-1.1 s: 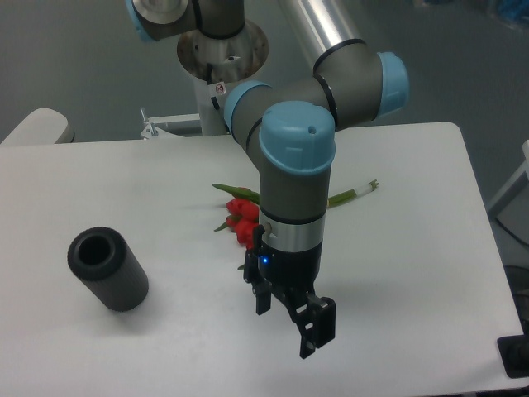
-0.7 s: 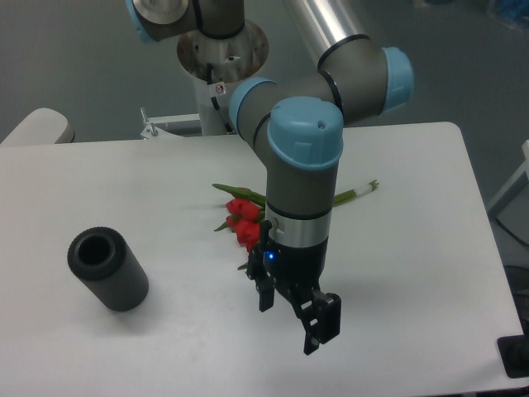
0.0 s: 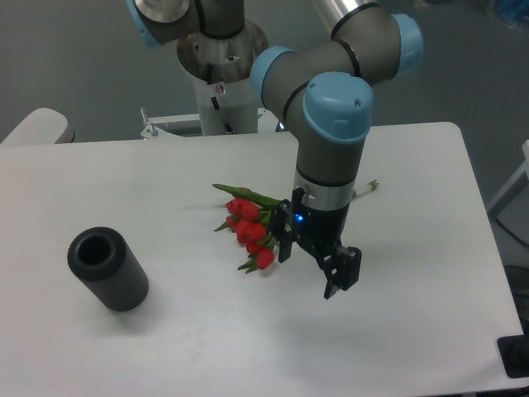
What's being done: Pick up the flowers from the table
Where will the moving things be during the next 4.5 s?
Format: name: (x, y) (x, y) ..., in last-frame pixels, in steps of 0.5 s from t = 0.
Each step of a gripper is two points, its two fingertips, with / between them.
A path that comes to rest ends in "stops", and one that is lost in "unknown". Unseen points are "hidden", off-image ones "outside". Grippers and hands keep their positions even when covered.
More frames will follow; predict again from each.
red tulip bouquet: (274, 220) (274, 220) (274, 220) (274, 220) (274, 220) (274, 220) (276, 222) (279, 227) (266, 262) (236, 308)
gripper: (330, 294)/(287, 260) (346, 255)/(308, 224) (350, 229)/(321, 196) (336, 220)/(310, 188) (326, 219)/(303, 187) (318, 219)/(295, 189) (309, 213)/(301, 202) (311, 214)/(307, 208) (307, 249)/(303, 244) (281, 305)/(275, 299)

